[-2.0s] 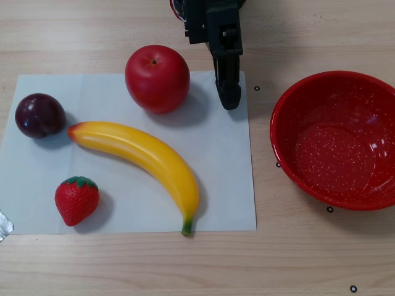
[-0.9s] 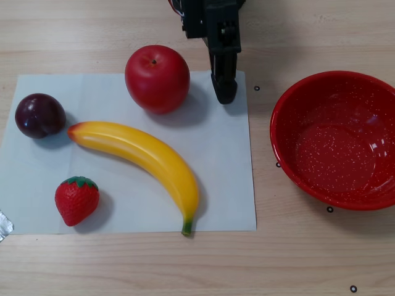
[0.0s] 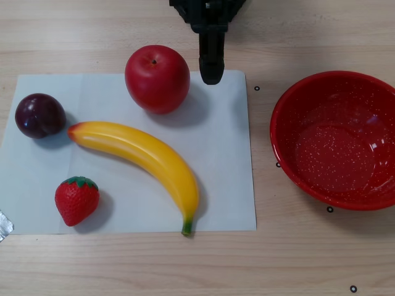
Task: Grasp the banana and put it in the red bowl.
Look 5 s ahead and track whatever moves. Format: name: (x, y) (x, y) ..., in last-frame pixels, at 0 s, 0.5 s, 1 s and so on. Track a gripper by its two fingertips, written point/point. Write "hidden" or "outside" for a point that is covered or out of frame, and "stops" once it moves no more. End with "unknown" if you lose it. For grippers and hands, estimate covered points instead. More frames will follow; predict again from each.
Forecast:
yellow banana: (149, 157) (149, 157) (149, 157) (149, 157) (149, 157) (149, 157) (149, 157) (149, 157) (149, 158) (148, 158) (147, 140)
black robot gripper: (211, 82)/(212, 78) (183, 88)/(186, 83) (157, 121)/(168, 105) (143, 145)/(162, 112) (137, 161)/(162, 112) (128, 170)/(157, 118) (123, 179)/(153, 124) (128, 187)/(155, 133) (132, 184)/(156, 136) (132, 183)/(156, 137) (132, 165)/(154, 119)

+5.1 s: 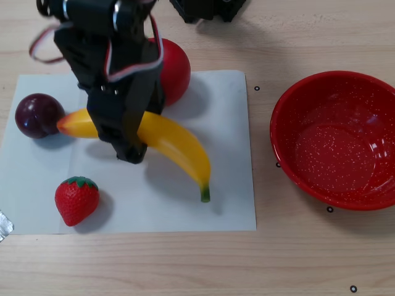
yellow banana: (147, 135) (162, 112) (287, 79) (360, 58) (359, 83) (347, 115) (338, 141) stops
black robot gripper: (131, 160)/(154, 115) (150, 142)/(163, 99) (263, 115)/(254, 77) (352, 90)/(320, 52) (364, 100)/(324, 59) (357, 105)/(323, 70) (350, 91)/(333, 75) (313, 48)/(305, 42) (236, 56)/(235, 49) (220, 108)/(221, 100) (220, 118)/(220, 111)

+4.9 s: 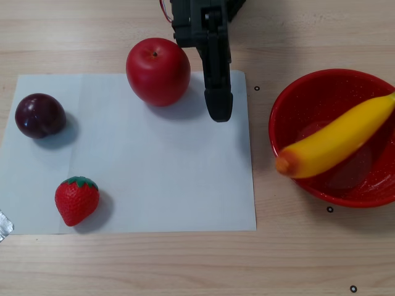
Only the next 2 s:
black robot gripper: (220, 120)/(220, 112) (221, 111)/(221, 105) (227, 109)/(226, 103) stops

